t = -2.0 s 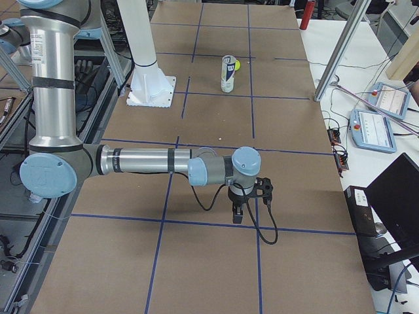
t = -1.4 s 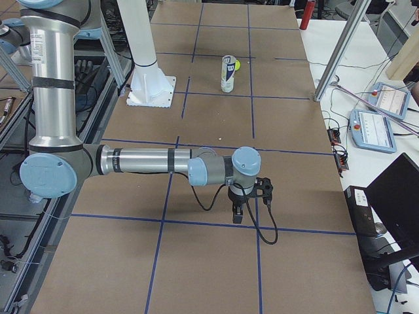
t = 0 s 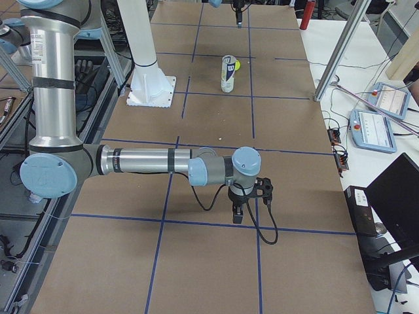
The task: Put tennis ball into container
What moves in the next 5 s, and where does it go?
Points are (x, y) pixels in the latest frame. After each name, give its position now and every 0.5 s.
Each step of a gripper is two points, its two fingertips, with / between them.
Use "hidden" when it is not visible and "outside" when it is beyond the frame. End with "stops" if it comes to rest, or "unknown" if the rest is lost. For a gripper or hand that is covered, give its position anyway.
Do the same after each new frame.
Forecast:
yellow tennis ball: (234, 65) (234, 65) (234, 65) (234, 65) (234, 65) (234, 65) (234, 56) (234, 47) (234, 43) (231, 46) (229, 50)
left gripper: (240, 28)/(239, 25) (238, 40)/(236, 37) (237, 52)/(234, 48) (236, 63)/(231, 60) (236, 66)/(231, 62) (236, 67)/(231, 63) (236, 58)/(231, 55) (236, 48)/(231, 45) (236, 44)/(230, 41) (234, 48)/(228, 44) (232, 52)/(226, 48)

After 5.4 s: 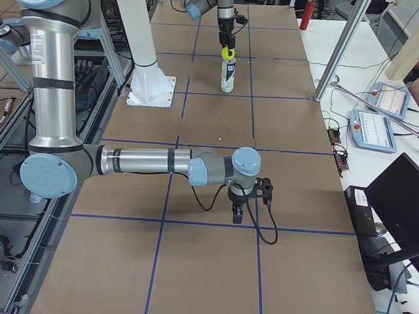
yellow tennis ball: (228, 53) (228, 59) (228, 63) stops
left gripper: (230, 55)/(225, 51) (233, 51)/(226, 47) (237, 41)/(230, 38) (242, 19)/(238, 15) outside outside outside outside outside outside outside

